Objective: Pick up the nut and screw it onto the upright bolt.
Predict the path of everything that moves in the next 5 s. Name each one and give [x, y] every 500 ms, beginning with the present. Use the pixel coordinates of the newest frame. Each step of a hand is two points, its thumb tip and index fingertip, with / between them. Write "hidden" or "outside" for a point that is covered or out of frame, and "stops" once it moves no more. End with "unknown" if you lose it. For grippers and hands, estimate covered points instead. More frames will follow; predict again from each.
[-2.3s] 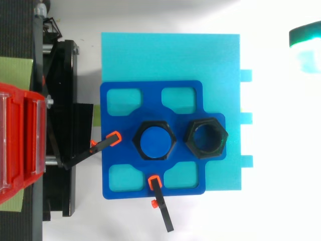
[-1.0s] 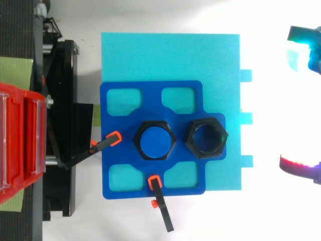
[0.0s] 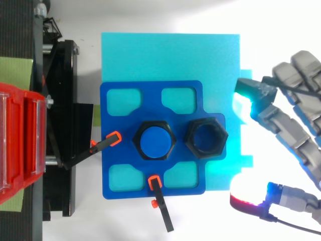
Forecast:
five-fingered robot hand: [243, 187]/[241, 108] [232, 190]/[226, 116] [223, 189]/[214, 119] [216, 188]/[204, 122] [215, 186]/[203, 120] [214, 184]/[201, 117] [214, 182]/[201, 116] [216, 179]/[203, 114] [217, 174]/[205, 110] [218, 173]/[207, 111] [218, 172]/[209, 112]

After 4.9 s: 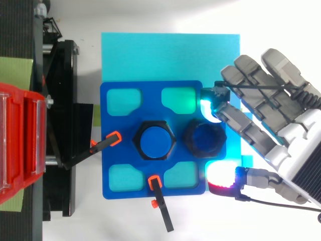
black hex nut: [205, 139] [204, 140] [206, 141] [208, 142] [217, 138] [235, 128] [228, 131] [203, 145] [171, 136] [166, 138] [162, 141]
five-fingered robot hand: [218, 172]/[209, 112] [216, 171]/[207, 112] [217, 172]/[211, 114] [218, 172]/[215, 116] [228, 168]/[225, 111] [249, 161]/[243, 99] [247, 166]/[234, 98] [229, 181]/[205, 106] [197, 170]/[173, 98] [192, 171]/[168, 102] [186, 172]/[163, 106]

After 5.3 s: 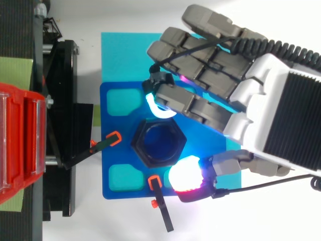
five-fingered robot hand: [183, 173]/[160, 108] [180, 173]/[158, 109] [178, 173]/[156, 110] [176, 174]/[154, 110] [175, 174]/[151, 106] [175, 180]/[141, 97] [173, 188]/[134, 97] [169, 195]/[133, 109] [168, 204]/[135, 119] [170, 197]/[141, 116] [176, 184]/[155, 112]

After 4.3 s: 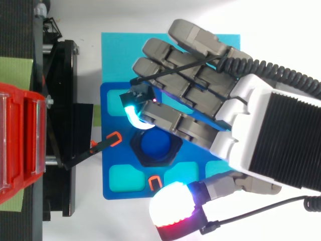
five-fingered robot hand: [168, 203]/[138, 119] [174, 188]/[146, 110] [181, 177]/[169, 114] [182, 170]/[161, 100] [183, 163]/[153, 85] [174, 182]/[136, 97] [159, 217]/[115, 125] [155, 211]/[117, 129] [156, 199]/[122, 127] [161, 180]/[137, 115] [166, 165]/[155, 108]

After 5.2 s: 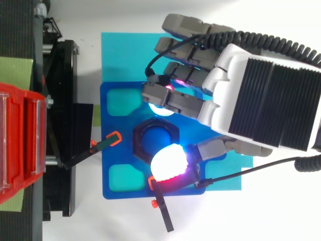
five-fingered robot hand: [167, 161]/[161, 107] [164, 166]/[129, 90] [155, 201]/[108, 115] [157, 215]/[111, 131] [160, 209]/[122, 131] [162, 203]/[126, 127] [163, 188]/[136, 118] [164, 176]/[152, 111] [165, 172]/[160, 109] [162, 180]/[125, 105] [160, 192]/[112, 114]

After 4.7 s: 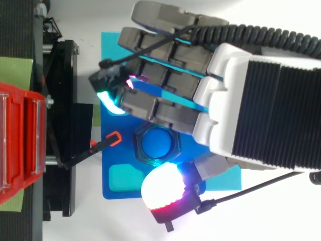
five-fingered robot hand: [160, 184]/[110, 103] [159, 197]/[114, 122] [160, 203]/[119, 132] [163, 196]/[127, 128] [169, 184]/[142, 119] [175, 171]/[162, 109] [178, 157]/[163, 94] [170, 168]/[127, 92] [157, 201]/[102, 121] [163, 208]/[112, 133] [169, 200]/[125, 128]

